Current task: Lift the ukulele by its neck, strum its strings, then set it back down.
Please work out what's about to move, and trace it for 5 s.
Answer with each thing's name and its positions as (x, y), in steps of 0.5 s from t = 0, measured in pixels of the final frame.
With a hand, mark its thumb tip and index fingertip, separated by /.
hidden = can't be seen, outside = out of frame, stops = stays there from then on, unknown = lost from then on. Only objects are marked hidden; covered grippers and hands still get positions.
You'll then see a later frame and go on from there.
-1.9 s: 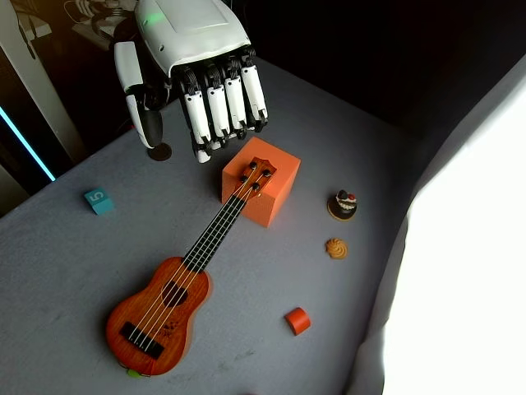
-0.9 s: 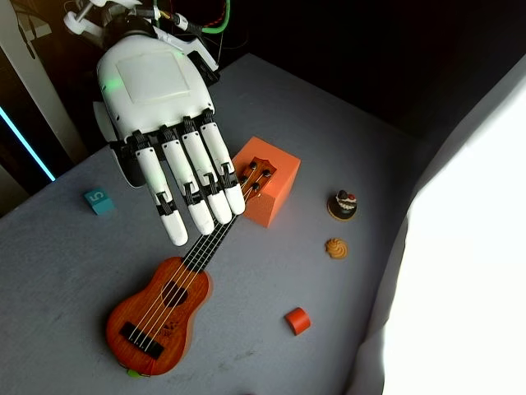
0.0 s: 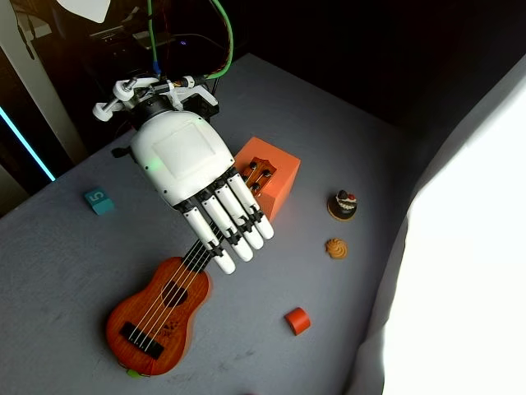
small wooden ukulele: (182, 278) (182, 278) (182, 278) (182, 277) (178, 274) (173, 270) (169, 266) (163, 255) (156, 239) (152, 230) (147, 221)
right robot hand: (177, 200)/(230, 272) (192, 210)/(245, 279) (200, 219)/(249, 290) (201, 224)/(247, 288) (200, 227)/(235, 274) (198, 230)/(223, 259) (189, 226)/(210, 253) (181, 217)/(201, 241) (175, 201)/(196, 225) (171, 190)/(192, 216) (167, 179)/(187, 207)
left robot hand: outside outside outside outside outside outside outside (0, 249)/(34, 278) (9, 232)/(71, 265) (33, 220)/(106, 256) (56, 208)/(141, 246)

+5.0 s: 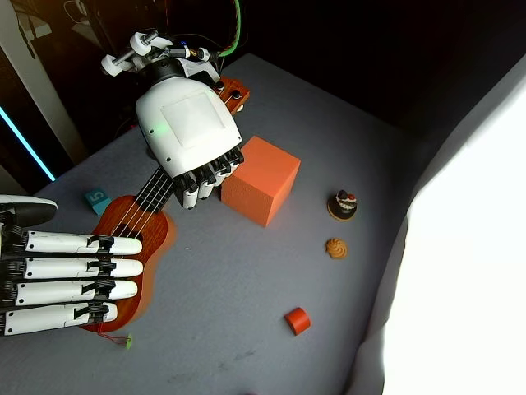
small wooden ukulele: (147, 221) (146, 221) (145, 221) (145, 221) (145, 222) (146, 220) (147, 212) (137, 218) (125, 232) (119, 239) (117, 241)
right robot hand: (167, 179)/(187, 207) (166, 179)/(187, 208) (166, 179)/(187, 208) (167, 178)/(188, 207) (168, 176)/(190, 207) (168, 173)/(190, 204) (165, 169)/(186, 196) (155, 177)/(176, 203) (142, 193)/(163, 217) (140, 201)/(160, 224) (141, 203)/(166, 229)
left robot hand: (56, 208)/(141, 246) (58, 208)/(141, 245) (51, 197)/(135, 235) (34, 210)/(107, 250) (13, 243)/(67, 286) (0, 263)/(43, 308) outside outside outside outside outside

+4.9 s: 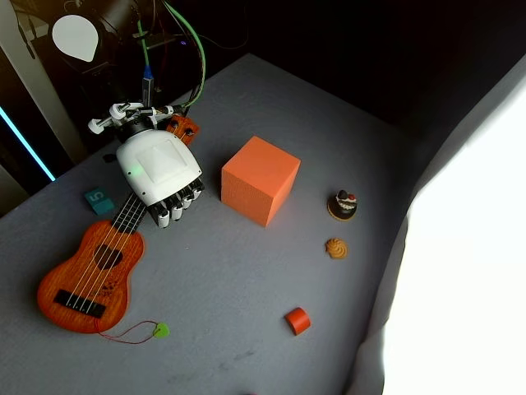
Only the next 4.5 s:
small wooden ukulele: (118, 240) (116, 244) (110, 251) (116, 256) (122, 260) (126, 262) (127, 259) (128, 256) stops
right robot hand: (143, 202)/(162, 226) (135, 205)/(181, 242) (126, 211)/(182, 271) (120, 223)/(189, 275) (114, 235)/(196, 280) (110, 242)/(201, 283) (106, 241)/(201, 282) (103, 241)/(201, 282) (98, 230)/(191, 278) (90, 213)/(175, 273)

